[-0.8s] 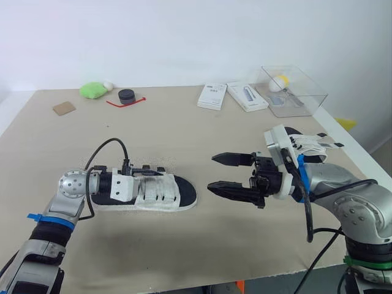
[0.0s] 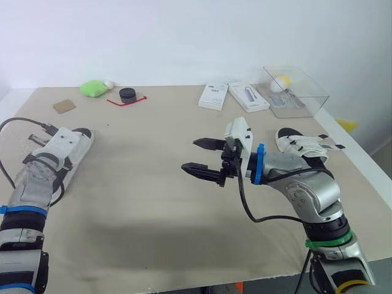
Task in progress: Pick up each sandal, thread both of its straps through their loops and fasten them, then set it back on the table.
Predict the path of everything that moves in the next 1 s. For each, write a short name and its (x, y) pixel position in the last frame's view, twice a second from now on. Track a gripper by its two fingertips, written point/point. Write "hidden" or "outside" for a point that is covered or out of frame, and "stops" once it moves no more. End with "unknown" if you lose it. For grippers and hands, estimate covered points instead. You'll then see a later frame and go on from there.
left gripper: (69, 145)/(73, 151) (60, 143)/(71, 154) (38, 145)/(56, 159)
right gripper: (193, 142)/(181, 166) (195, 150)/(185, 175) (212, 149)/(202, 171)

